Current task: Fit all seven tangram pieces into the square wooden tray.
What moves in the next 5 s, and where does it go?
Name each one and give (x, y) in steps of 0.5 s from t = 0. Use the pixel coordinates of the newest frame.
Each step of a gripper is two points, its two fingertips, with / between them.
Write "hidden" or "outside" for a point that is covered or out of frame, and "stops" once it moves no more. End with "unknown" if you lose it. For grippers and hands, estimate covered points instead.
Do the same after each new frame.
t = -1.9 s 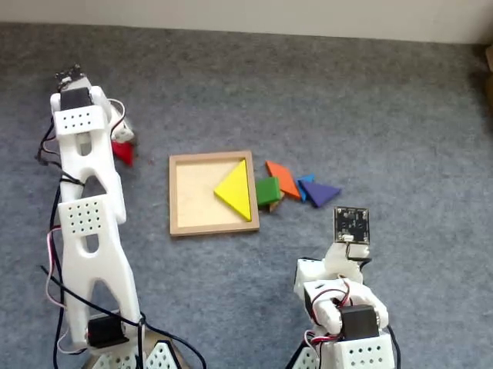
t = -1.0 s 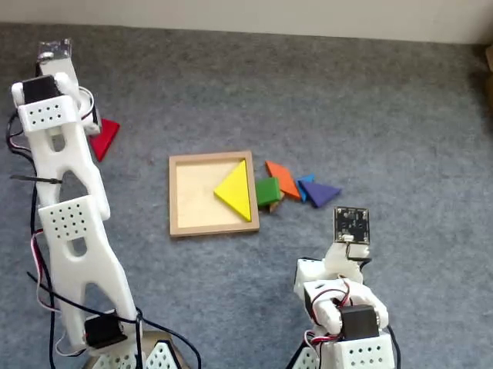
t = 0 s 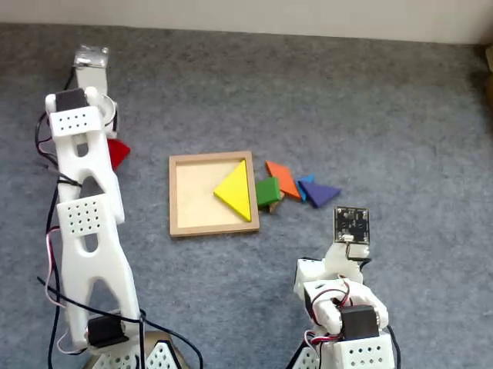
large red triangle: (109, 150) (117, 171) (122, 184) (122, 185) (123, 187) (123, 188) (134, 191) (137, 192) (138, 190) (138, 178) (146, 173)
left gripper: (110, 141)/(96, 140) (133, 154)/(111, 151) (147, 166)/(119, 160) (147, 179)/(115, 166) (147, 191)/(112, 171) (145, 195)/(110, 173) (155, 202)/(122, 177) (157, 197)/(124, 176) (155, 200)/(120, 177) (149, 197)/(130, 170) (152, 185)/(140, 164)

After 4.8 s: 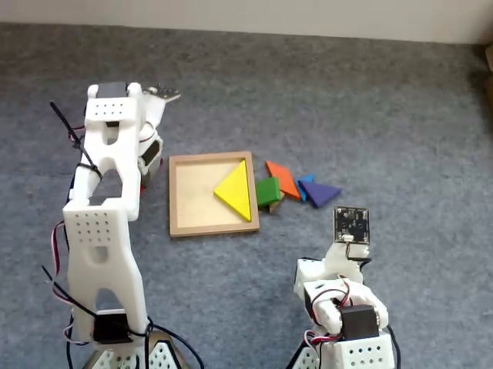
large red triangle: (139, 174) (155, 172) (191, 175) (193, 184) (194, 190) (193, 191) (193, 191) (193, 191) (193, 190) (200, 179) (206, 171)
left gripper: (145, 187)/(133, 165) (162, 183)/(151, 162) (200, 185)/(187, 165) (217, 193)/(191, 172) (217, 187)/(182, 168) (190, 170)/(156, 152) (171, 178)/(135, 155) (169, 218)/(139, 198) (173, 214)/(154, 200) (177, 199)/(163, 189) (181, 187)/(168, 178)

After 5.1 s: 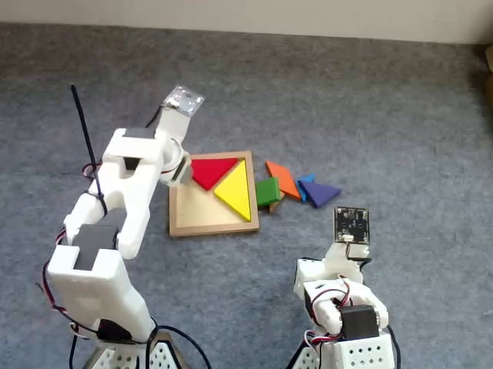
left gripper: (182, 185)/(169, 176) (189, 186)/(172, 173) (183, 181)/(164, 171) (173, 187)/(153, 180) (163, 201)/(141, 196) (153, 215)/(130, 212) (152, 234)/(130, 232) (153, 254)/(132, 253) (154, 266)/(132, 265) (155, 268)/(132, 268) (158, 275)/(135, 274)
right gripper: (324, 277)/(334, 278) (324, 277)/(334, 278) (324, 277)/(334, 278) (324, 277)/(334, 278) (324, 277)/(334, 278) (324, 277)/(334, 278) (325, 277)/(335, 277) (326, 277)/(337, 275) (329, 264)/(340, 262) (315, 231)/(330, 227) (269, 196)/(294, 191)

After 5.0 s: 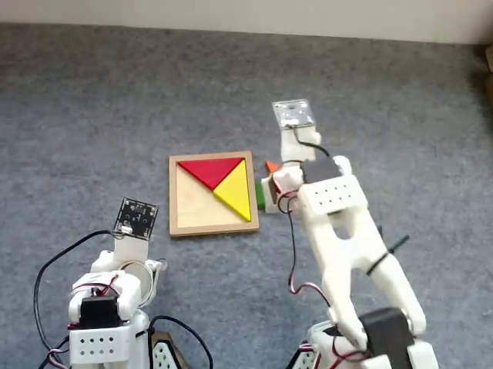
green square block: (267, 191) (267, 191) (267, 191) (267, 191) (267, 191) (267, 192) (265, 188) hidden hidden (207, 209) (207, 209)
right gripper: (269, 196)/(294, 191) (260, 197)/(287, 191) (257, 196)/(284, 190) (257, 194)/(283, 188) (256, 191)/(282, 186) (256, 190)/(281, 186) (254, 187)/(278, 182) (227, 193)/(250, 185) (205, 196)/(229, 185) (199, 192)/(224, 180) (239, 174)/(266, 164)

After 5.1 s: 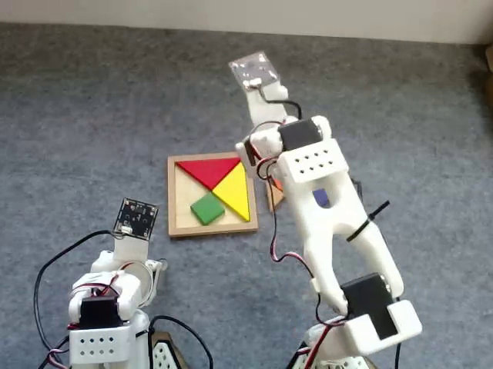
small brown triangle: (274, 198) (274, 198) (274, 198) (275, 201) (274, 206) (273, 208) (272, 210) (270, 211) (271, 211) (272, 211) hidden
right gripper: (250, 169)/(277, 160) (251, 195)/(280, 188) (263, 196)/(288, 188) (263, 196)/(289, 188) (263, 199)/(289, 191) (260, 204)/(286, 197) (256, 209)/(283, 203) (260, 215)/(283, 211) (262, 215)/(282, 210) (265, 211)/(281, 205) (261, 200)/(276, 191)

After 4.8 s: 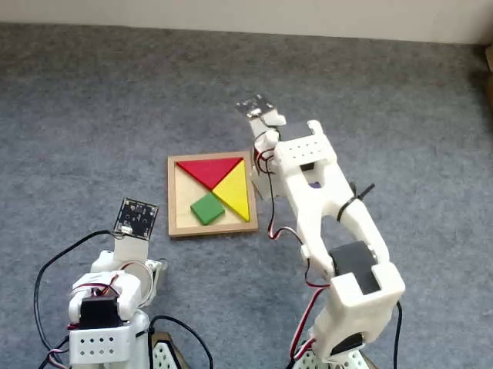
green square block: (207, 209) (207, 209) (207, 209) hidden hidden hidden (207, 209) (207, 209) (207, 209) (211, 210) (217, 210)
right gripper: (266, 198)/(282, 191) (254, 204)/(266, 192) (247, 222)/(255, 207) (241, 231)/(244, 215) (236, 229)/(240, 214) (235, 227)/(240, 212) (233, 224)/(240, 210) (230, 227)/(238, 213) (226, 231)/(236, 217) (226, 227)/(238, 213) (230, 224)/(245, 210)

